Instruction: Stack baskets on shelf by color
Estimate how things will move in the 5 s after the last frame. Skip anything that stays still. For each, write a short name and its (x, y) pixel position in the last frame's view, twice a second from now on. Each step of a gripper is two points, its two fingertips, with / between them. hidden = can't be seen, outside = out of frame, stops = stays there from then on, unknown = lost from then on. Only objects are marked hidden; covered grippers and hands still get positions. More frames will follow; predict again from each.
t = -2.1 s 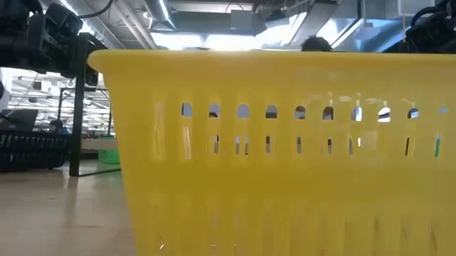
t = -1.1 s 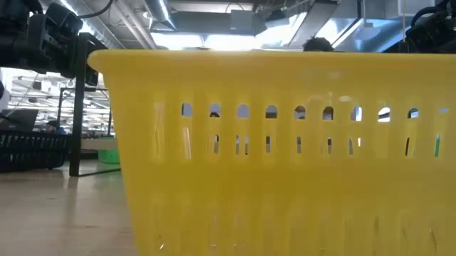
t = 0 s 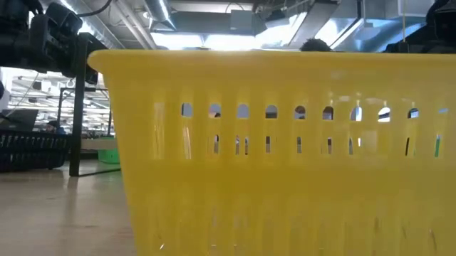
robot's left gripper: (124, 61)/(124, 61) (121, 23)/(121, 23) (109, 32)/(109, 32) (98, 23)/(98, 23) (97, 20)/(97, 19) (61, 40)/(69, 36) (46, 40)/(54, 37) outside outside outside outside
robot's right gripper: (384, 78)/(384, 78) (365, 49)/(364, 49) (369, 27)/(369, 27) (365, 11)/(364, 11) (361, 6)/(361, 6) stops

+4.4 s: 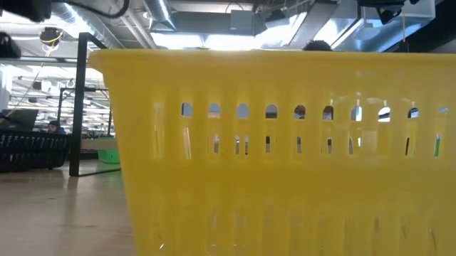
black plastic basket: (33, 151) (33, 148) (33, 147) (31, 149) (30, 150) (26, 142) (26, 99) (57, 31) (147, 20) (188, 23) (175, 51)
robot's left gripper: outside outside outside outside outside outside outside outside outside (203, 2)/(203, 2) (199, 25)/(199, 25)
robot's right gripper: (360, 3)/(360, 4) (360, 3)/(360, 4) (360, 3)/(360, 4) (360, 3)/(360, 4) (360, 3)/(360, 4) (360, 4)/(360, 4) (359, 5)/(359, 5) (358, 6)/(358, 6) (354, 11)/(354, 11) outside outside

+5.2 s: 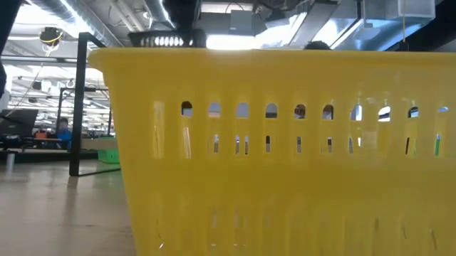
black plastic basket: (170, 63) (161, 101) (154, 112) (153, 116) stops
robot's left gripper: (188, 43)/(188, 43) (169, 92)/(169, 92) (164, 102)/(162, 100) (191, 58)/(188, 54) (210, 12)/(210, 10) outside outside stops
robot's right gripper: outside outside outside outside outside (426, 3)/(426, 3) (417, 43)/(418, 48) (403, 97)/(409, 100) (396, 129)/(397, 131) (403, 147)/(403, 148) (405, 152)/(404, 152)

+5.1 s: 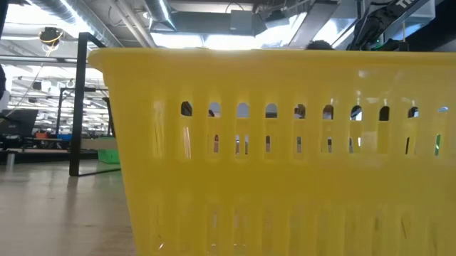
green plastic basket: (437, 146) (437, 146) (437, 146) (437, 146) (435, 144) (417, 116) hidden (344, 44) (286, 27) (256, 61) (250, 89)
robot's right gripper: (405, 152)/(404, 152) (400, 143)/(398, 145) (412, 152)/(409, 153) (390, 155)/(388, 156) (393, 160)/(393, 160) (405, 116)/(405, 116) (371, 75)/(371, 75) (343, 39)/(343, 39) (289, 27)/(289, 27) (253, 64)/(253, 64) (237, 102)/(237, 102)

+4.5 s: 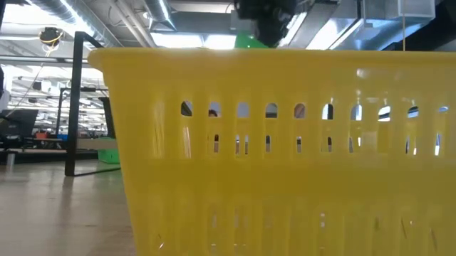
green plastic basket: (256, 61) (250, 89) (244, 117) (244, 119) stops
robot's left gripper: outside outside outside outside outside outside (175, 4)/(179, 2) (191, 42)/(195, 40) (206, 90)/(210, 89) (214, 121)/(218, 120) (219, 131)/(223, 131)
robot's right gripper: (253, 64)/(253, 64) (237, 102)/(237, 102) (236, 113)/(236, 113) (234, 113)/(234, 114) (230, 105)/(230, 106) (228, 100)/(228, 104) (246, 30)/(245, 36) outside outside stops

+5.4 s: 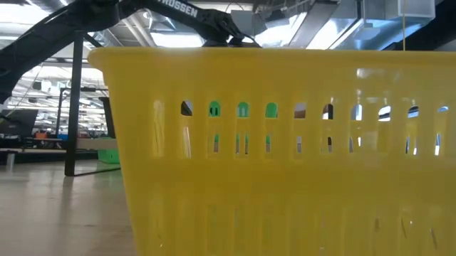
robot's left gripper: (218, 133)/(222, 133) (211, 144)/(214, 145) (210, 145)/(213, 145) (211, 140)/(214, 140) (210, 141)/(212, 141) (210, 141)/(212, 141) (211, 141)/(214, 142) (211, 149)/(214, 150) (213, 147)/(213, 147) (224, 85)/(224, 85) (288, 11)/(288, 11)

